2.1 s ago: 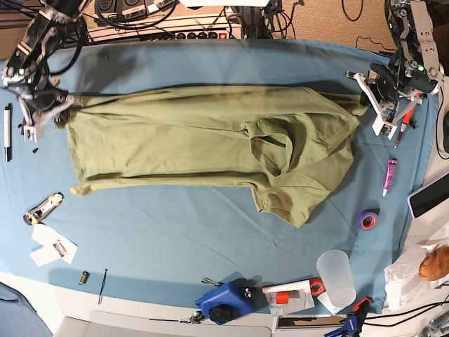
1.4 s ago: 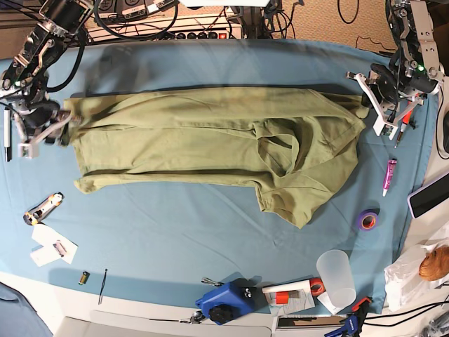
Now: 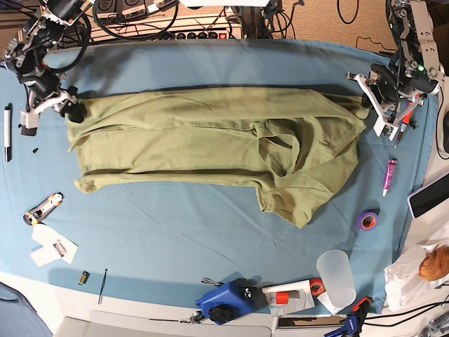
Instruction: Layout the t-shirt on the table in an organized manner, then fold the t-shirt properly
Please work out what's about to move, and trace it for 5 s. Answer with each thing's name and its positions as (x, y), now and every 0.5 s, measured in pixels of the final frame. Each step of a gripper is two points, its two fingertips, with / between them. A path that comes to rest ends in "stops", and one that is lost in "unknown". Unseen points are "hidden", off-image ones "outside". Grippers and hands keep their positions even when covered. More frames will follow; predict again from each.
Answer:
olive green t-shirt: (227, 144) (220, 138) (216, 133) stops
robot's left gripper: (368, 109)/(367, 109) (368, 103)/(367, 103) (375, 98)/(374, 98) (382, 98)/(369, 94) (394, 124)/(381, 120) (414, 151)/(399, 148) (399, 172)/(384, 168) (363, 206)/(351, 201) (316, 210)/(305, 203) (300, 204)/(290, 198) (307, 213)/(292, 204)
robot's right gripper: (90, 114)/(82, 111) (77, 107)/(75, 107) (70, 100)/(68, 99) (70, 98)/(65, 96) (51, 114)/(46, 112) (47, 157)/(42, 155) (45, 163)/(39, 161) (52, 164)/(45, 162) (49, 158)/(42, 157) stops

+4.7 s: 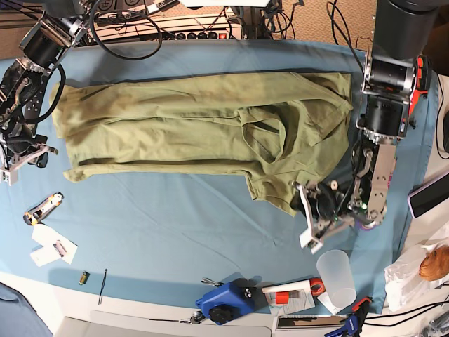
olive green t-shirt: (213, 131) (213, 131) (212, 130) (212, 129) (211, 127) (210, 124) stops
robot's left gripper: (303, 216)/(292, 210) (303, 206)/(289, 199) (291, 207)/(290, 206) (288, 202)/(287, 201) (292, 154)/(292, 153) (340, 164)/(339, 163) stops
robot's right gripper: (49, 159)/(42, 157) (55, 164)/(48, 163) (57, 161)/(50, 160) (53, 156)/(42, 155) (54, 156)/(43, 155) (52, 164)/(40, 168) (64, 182)/(51, 187) (84, 166)/(71, 170) (78, 164)/(65, 166) (85, 154)/(76, 156) (76, 154)/(76, 154)

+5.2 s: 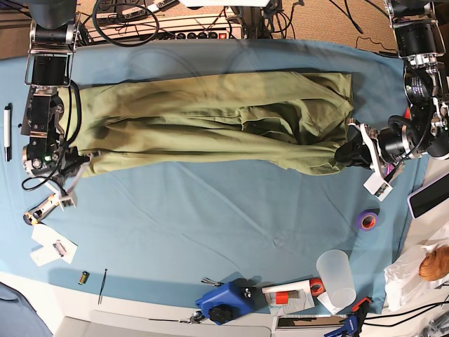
robot's right gripper: (77, 162)/(76, 162) (76, 175)/(76, 175) (32, 173)/(32, 173) (62, 154)/(54, 153) (61, 156)/(53, 154) (84, 152)/(75, 151) (85, 157)/(76, 156) (88, 153)/(86, 153) (76, 166)/(75, 165) (78, 160)/(70, 159) (93, 159)/(82, 159)

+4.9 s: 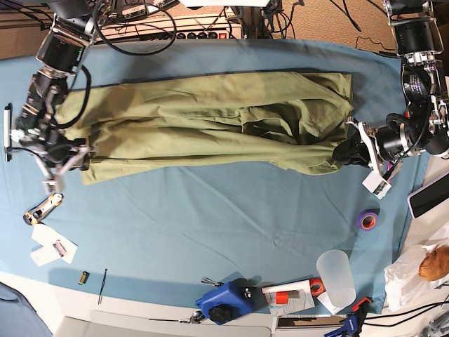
olive green t-shirt: (209, 123) (209, 123) (209, 121) (209, 119) (208, 116) (208, 114) stops
robot's left gripper: (337, 163)/(336, 162) (337, 163)/(336, 162) (337, 163)/(336, 162) (335, 152)/(334, 151) (323, 119)/(323, 118) (328, 100)/(327, 99) (333, 103)/(319, 91) (358, 134)/(337, 126) (352, 126)/(333, 126) (365, 123)/(346, 123) (366, 123)/(347, 123)
robot's right gripper: (91, 160)/(79, 160) (92, 160)/(84, 160) (80, 158)/(79, 158) (74, 166)/(73, 166) (66, 147)/(65, 147) (63, 119)/(62, 119) (69, 107)/(62, 108) (78, 115)/(70, 116) (74, 119)/(66, 120) (52, 117)/(41, 117) (53, 133)/(39, 131)

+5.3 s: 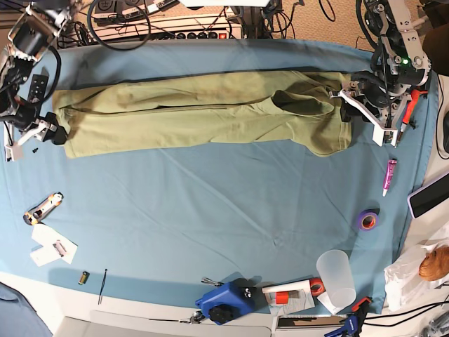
olive green t-shirt: (208, 112) (207, 113) (206, 114) (198, 118) (191, 122) (209, 119) (212, 116) (215, 114) stops
robot's left gripper: (365, 123)/(347, 123) (364, 123)/(345, 123) (364, 123)/(345, 122) (415, 123)/(397, 126) (423, 121)/(406, 124) (426, 119)/(409, 121) (427, 118)/(410, 120) (429, 120)/(411, 123) (429, 121)/(411, 124) (429, 123)/(411, 125) (426, 126)/(409, 129)
robot's right gripper: (69, 135)/(59, 132) (76, 116)/(67, 113) (80, 115)/(78, 115) (47, 161)/(45, 161) (66, 158)/(64, 158) (135, 148)/(132, 150) (174, 125)/(172, 127) (191, 92)/(184, 100) (197, 108)/(185, 120) (151, 174)/(150, 174) (133, 121)/(133, 121)

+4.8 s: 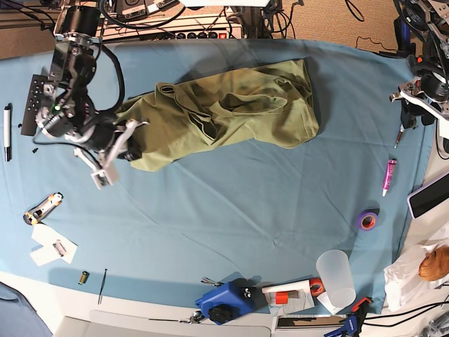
olive green t-shirt: (217, 114) (217, 112) (217, 114) (217, 114) (217, 115) (231, 113) (250, 111) (253, 110) (254, 110) (253, 112) (251, 114)
robot's left gripper: (427, 126)/(409, 129) (426, 128)/(408, 131) (344, 121)/(327, 119) (325, 102)/(306, 101) (306, 104)/(290, 106) (294, 100)/(292, 100) (344, 108)/(342, 108) (333, 99)/(321, 97) (343, 98)/(329, 99) (323, 102)/(320, 102) (318, 118)/(315, 116)
robot's right gripper: (138, 147)/(138, 147) (142, 113)/(142, 113) (140, 127)/(140, 127) (140, 127)/(139, 127) (139, 126)/(139, 126) (143, 141)/(143, 141) (145, 175)/(145, 175) (144, 172)/(144, 172) (143, 169)/(142, 169) (143, 169)/(142, 169) (128, 172)/(128, 172)

